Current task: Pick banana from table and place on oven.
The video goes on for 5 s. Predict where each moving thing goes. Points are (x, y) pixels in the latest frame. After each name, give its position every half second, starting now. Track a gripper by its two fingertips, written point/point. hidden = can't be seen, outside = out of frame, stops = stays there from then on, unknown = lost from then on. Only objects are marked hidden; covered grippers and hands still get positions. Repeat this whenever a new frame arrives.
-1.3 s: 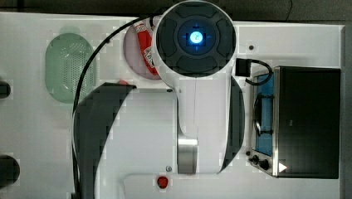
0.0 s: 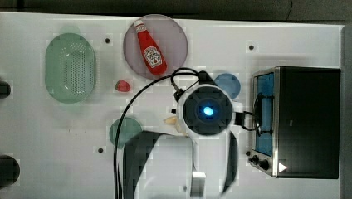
peeled yellow banana: (179, 124) (179, 124) hidden hidden hidden hidden (212, 98) hidden hidden hidden hidden
gripper: (202, 127)/(182, 103) (191, 131)/(175, 111) (184, 125)/(169, 108) (182, 130)/(170, 116) (181, 126)/(176, 121) (180, 128)/(174, 122) (195, 113)/(186, 101) (273, 98)/(264, 85) (320, 128)/(311, 120) (332, 135)/(314, 121) (346, 128)/(317, 108)

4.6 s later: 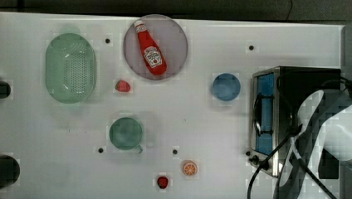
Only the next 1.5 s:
gripper: (333, 135)/(313, 118) (350, 128)/(320, 107) (313, 145)/(282, 118) (205, 111)/(178, 81)

